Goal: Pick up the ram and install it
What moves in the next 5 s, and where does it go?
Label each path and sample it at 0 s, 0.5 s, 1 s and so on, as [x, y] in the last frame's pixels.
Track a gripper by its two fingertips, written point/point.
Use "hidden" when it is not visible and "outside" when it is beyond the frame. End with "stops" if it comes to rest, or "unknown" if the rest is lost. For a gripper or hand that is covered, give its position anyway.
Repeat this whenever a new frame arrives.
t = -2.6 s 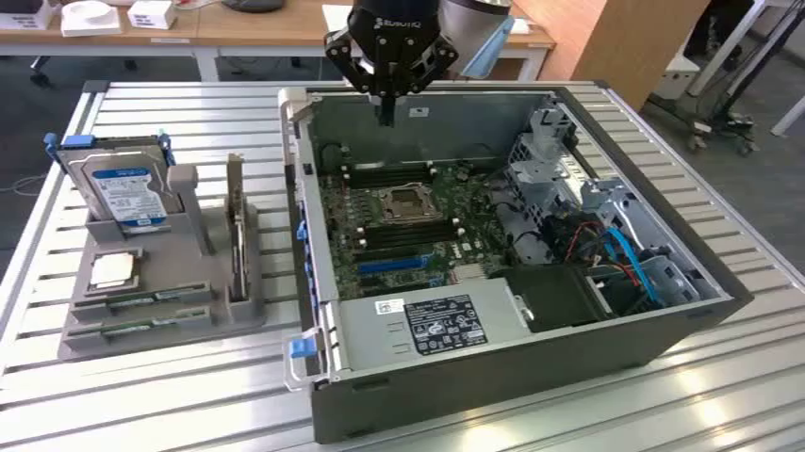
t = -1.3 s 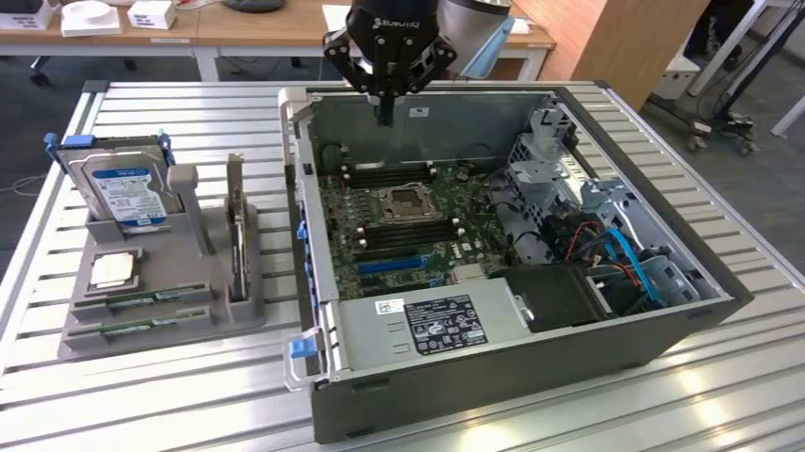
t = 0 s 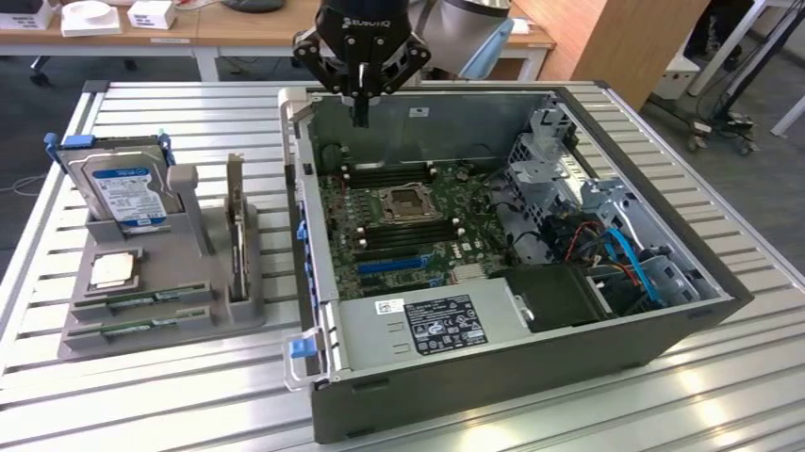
black Robotiq gripper: [357, 126]/[365, 126] [349, 126]/[356, 126] [341, 126]/[348, 126] [332, 127]/[340, 127] [324, 127]/[332, 127] [316, 127]/[324, 127] [309, 128]/[317, 128] [302, 128]/[309, 128] [295, 129]/[303, 129] [288, 130]/[297, 130] [281, 130]/[290, 130]

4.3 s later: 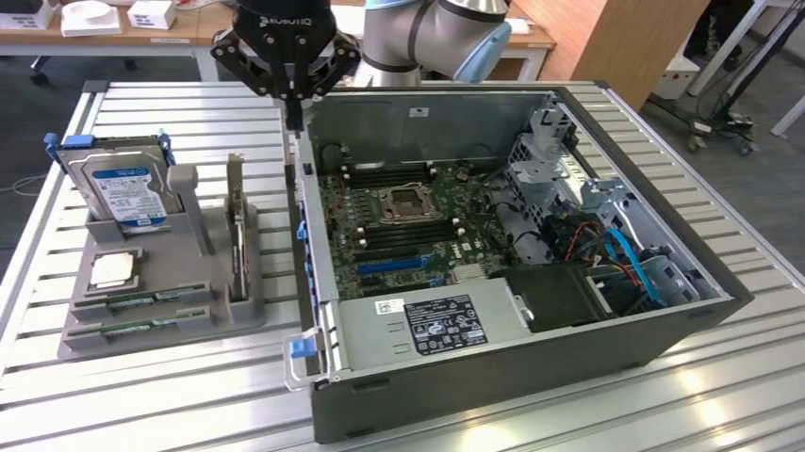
black Robotiq gripper: [291, 129]/[299, 129] [284, 130]/[293, 130] [277, 130]/[286, 130] [271, 131]/[280, 131] [265, 131]/[274, 131] [258, 132]/[267, 132] [252, 132]/[261, 132] [246, 132]/[255, 132] [240, 132]/[249, 132] [233, 133]/[242, 133] [227, 133]/[235, 133]

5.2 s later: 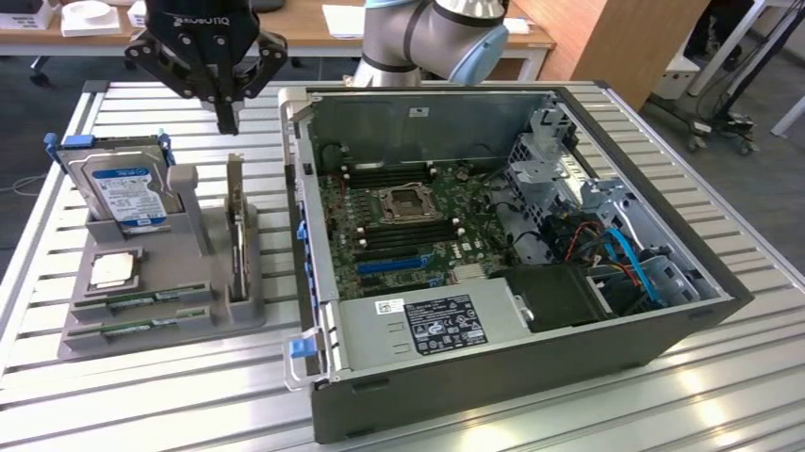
black Robotiq gripper: [224, 133]/[233, 133] [218, 134]/[227, 134] [212, 134]/[221, 134] [204, 134]/[213, 134] [193, 135]/[202, 135] [183, 136]/[192, 136] [175, 137]/[184, 137] [166, 137]/[175, 137] [156, 138]/[165, 138] [145, 139]/[154, 139] [135, 140]/[144, 140]

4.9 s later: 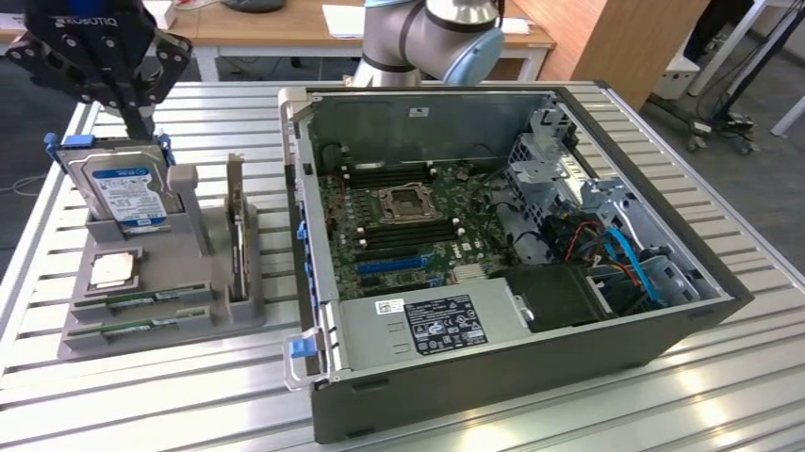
black Robotiq gripper: [137, 139]/[146, 139] [125, 140]/[134, 140] [118, 141]/[127, 141] [113, 142]/[122, 142] [113, 142]/[122, 142] [113, 143]/[122, 143] [110, 148]/[119, 148] [108, 152]/[117, 152] [106, 157]/[114, 157] [103, 162]/[112, 162] [101, 166]/[110, 165]

